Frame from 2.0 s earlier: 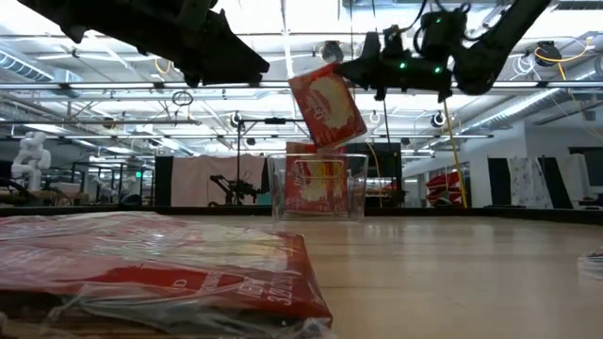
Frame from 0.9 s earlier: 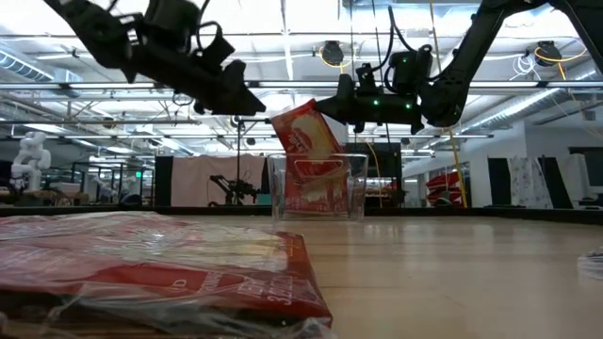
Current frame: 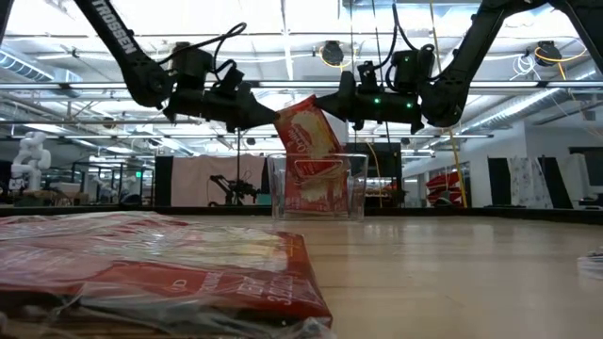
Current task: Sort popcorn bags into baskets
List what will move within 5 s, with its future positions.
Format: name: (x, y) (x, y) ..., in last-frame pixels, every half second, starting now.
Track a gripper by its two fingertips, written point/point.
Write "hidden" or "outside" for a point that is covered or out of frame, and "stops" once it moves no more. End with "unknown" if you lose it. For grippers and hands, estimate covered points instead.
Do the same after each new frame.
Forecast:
red popcorn bag: (310, 138) (302, 150) (304, 160) (308, 162) (310, 168) (314, 174) (319, 174) (321, 176) (325, 167) (324, 171) (322, 178)
robot's left gripper: (277, 120)/(280, 116) (280, 115)/(280, 115) (288, 121)/(288, 121) (292, 128)/(293, 128) (293, 130)/(293, 130) (296, 131)/(296, 131) (293, 132)/(296, 133) (292, 139)/(295, 140) (297, 139)/(299, 139) (297, 157)/(299, 156) (295, 161)/(297, 160)
robot's right gripper: (314, 102)/(314, 102) (316, 113)/(316, 113) (321, 129)/(321, 129) (324, 131)/(324, 131) (328, 137)/(328, 137) (330, 142)/(330, 142) (337, 143)/(337, 143) (341, 149)/(341, 149) (345, 138)/(345, 138) (347, 143)/(348, 144) (345, 134)/(348, 137)

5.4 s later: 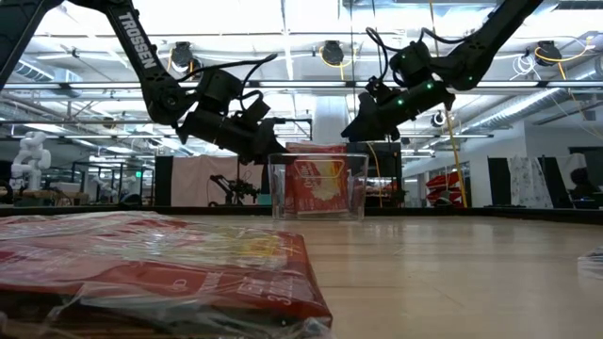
red popcorn bag: (320, 185) (320, 185) (320, 185) (320, 185) (318, 179) (317, 176) (322, 189) (322, 204) stops
robot's left gripper: (294, 162)/(297, 161) (293, 165)/(295, 164) (291, 166)/(294, 165) (291, 166)/(294, 165) (291, 166)/(294, 165) (297, 155)/(299, 154) (300, 162)/(302, 160) (299, 165)/(301, 163) (297, 143)/(301, 140) (277, 137)/(281, 135) (254, 144)/(258, 142)
robot's right gripper: (342, 134)/(349, 139) (335, 144)/(341, 148) (334, 148)/(339, 151) (333, 158)/(338, 161) (331, 154)/(332, 155) (333, 123)/(333, 123) (337, 125)/(337, 125) (337, 132)/(338, 133) (343, 108)/(350, 113) (318, 138)/(321, 141) (324, 180)/(325, 179)

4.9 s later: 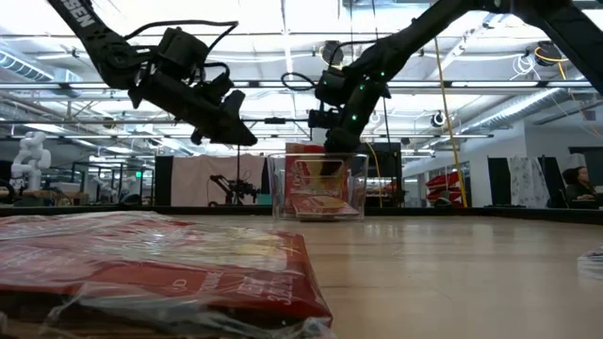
robot's left gripper: (254, 143)/(258, 142) (260, 138)/(263, 135) (260, 137)/(264, 135) (260, 137)/(264, 135) (260, 137)/(264, 135) (260, 137)/(264, 135) (260, 138)/(264, 136) (271, 132)/(273, 130) (264, 143)/(267, 140) (258, 145)/(263, 143) (259, 142)/(266, 138)
robot's right gripper: (324, 179)/(324, 178) (328, 190)/(327, 186) (334, 195)/(332, 191) (331, 203)/(329, 199) (331, 216)/(330, 216) (325, 191)/(325, 191) (327, 176)/(328, 176) (323, 121)/(324, 122) (355, 121)/(356, 122) (374, 145)/(375, 146) (374, 138)/(375, 138)

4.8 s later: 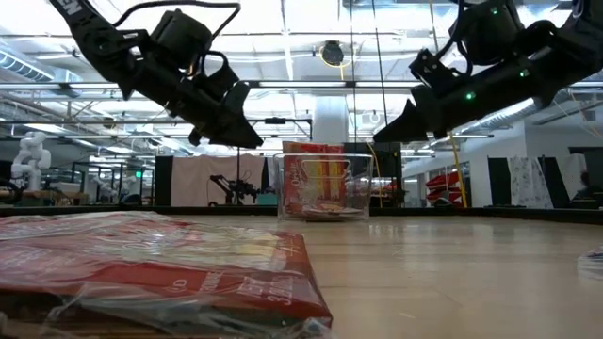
robot's left gripper: (258, 146)/(263, 143) (255, 141)/(265, 136) (264, 154)/(273, 147) (273, 146)/(282, 139) (268, 149)/(277, 145) (265, 150)/(275, 146) (265, 150)/(274, 146) (261, 154)/(271, 151) (254, 147)/(265, 144) (260, 156)/(270, 153) (273, 173)/(283, 170)
robot's right gripper: (374, 139)/(376, 139) (352, 122)/(354, 123) (312, 140)/(317, 143) (324, 181)/(324, 178) (322, 192)/(322, 189) (329, 205)/(327, 201) (327, 195)/(324, 190) (330, 144)/(332, 141) (335, 144)/(341, 145) (323, 149)/(328, 155) (305, 148)/(307, 153)

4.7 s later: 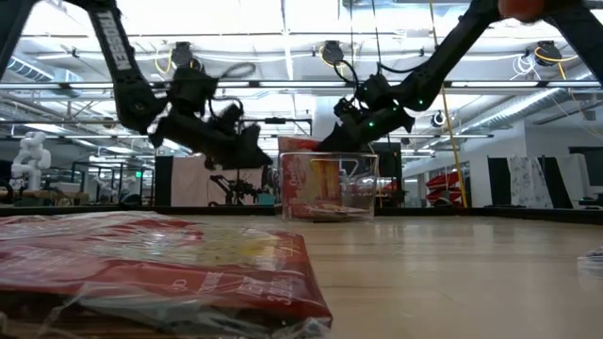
red popcorn bag: (333, 209) (332, 209) (301, 211) stops
red popcorn bag: (310, 177) (308, 175) (314, 128) (310, 121) (304, 133) (301, 144) (306, 171) (303, 185) (304, 185) (303, 185) (298, 188)
red popcorn bag: (309, 174) (307, 173) (318, 144) (321, 136) (317, 150) (313, 158) (314, 178) (311, 190) (312, 190) (311, 190) (304, 197)
clear plastic basket: (326, 186) (326, 186) (301, 186) stops
robot's left gripper: (263, 167)/(274, 163) (269, 173)/(281, 171) (281, 143)/(292, 137) (269, 137)/(274, 135) (273, 135)/(274, 135) (269, 125)/(269, 125) (266, 129)/(266, 130) (265, 130)/(266, 130) (267, 127)/(268, 127) (270, 154)/(272, 154) (284, 157)/(287, 157)
robot's right gripper: (313, 150)/(316, 157) (305, 150)/(306, 152) (317, 109)/(317, 109) (319, 99)/(320, 99) (319, 111)/(319, 111) (312, 129)/(312, 129) (319, 140)/(324, 147) (335, 159)/(342, 164) (345, 131)/(354, 134) (343, 157)/(344, 157) (323, 184)/(323, 184)

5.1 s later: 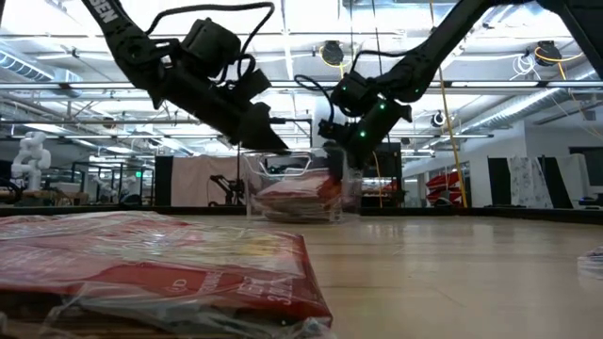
red popcorn bag: (300, 214) (298, 214) (296, 214) (296, 214) (296, 214) (296, 214) (299, 214) (310, 214) (330, 213) stops
red popcorn bag: (297, 189) (294, 190) (292, 191) (294, 192) (295, 193) (296, 192) (299, 191) (310, 191) (330, 192) stops
red popcorn bag: (302, 199) (299, 200) (296, 202) (296, 202) (296, 202) (296, 202) (299, 202) (310, 202) (330, 202) stops
clear plastic basket: (301, 186) (301, 186) (300, 186) (300, 186) (300, 186) (300, 186) (303, 186) (313, 186) (330, 186) stops
robot's left gripper: (288, 153)/(291, 153) (274, 127)/(276, 127) (268, 142)/(269, 142) (267, 143)/(268, 143) (270, 148)/(271, 148) (280, 113)/(281, 111) (283, 151)/(282, 151) (317, 174)/(321, 176) (327, 133)/(330, 132) (256, 159)/(260, 160) (289, 176)/(292, 175)
robot's right gripper: (322, 190)/(322, 190) (321, 144)/(321, 144) (322, 181)/(322, 181) (323, 167)/(323, 167) (317, 186)/(317, 186) (322, 107)/(322, 107) (336, 101)/(336, 101) (340, 105)/(340, 105) (363, 158)/(363, 158) (376, 173)/(376, 173) (386, 186)/(386, 186)

